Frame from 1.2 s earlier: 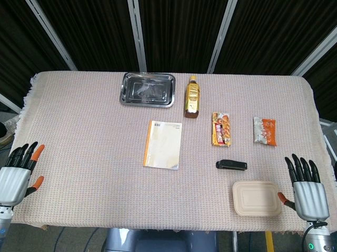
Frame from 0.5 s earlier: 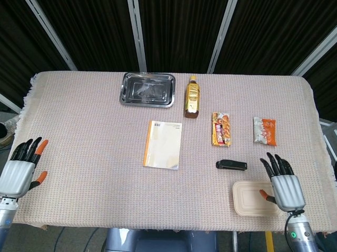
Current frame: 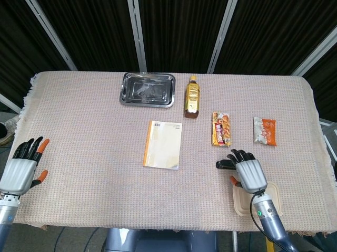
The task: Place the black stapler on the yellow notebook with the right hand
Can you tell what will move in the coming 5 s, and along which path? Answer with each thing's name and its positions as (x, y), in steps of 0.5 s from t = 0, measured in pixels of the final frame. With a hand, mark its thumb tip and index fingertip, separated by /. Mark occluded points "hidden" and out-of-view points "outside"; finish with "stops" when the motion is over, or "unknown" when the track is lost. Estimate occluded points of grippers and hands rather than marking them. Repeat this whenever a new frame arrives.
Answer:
black stapler: (232, 165) (232, 165) (232, 165) (233, 166) (227, 164) (212, 160) (186, 155) (167, 156) (160, 156) stops
left robot hand: (46, 171)/(48, 140) (48, 171)/(52, 140) (49, 171)/(53, 140) (50, 171)/(53, 140) (50, 172)/(53, 141) (50, 171)/(53, 140) (48, 169)/(50, 139) (44, 168)/(44, 136) (42, 167)/(42, 135) stops
right robot hand: (231, 177)/(227, 155) (230, 170)/(226, 150) (230, 169)/(229, 153) (232, 170)/(232, 157) (227, 168)/(226, 155) (212, 164)/(209, 149) (186, 159)/(181, 145) (167, 160)/(160, 146) (160, 161)/(152, 147) (160, 161)/(149, 144) (172, 158)/(158, 133)

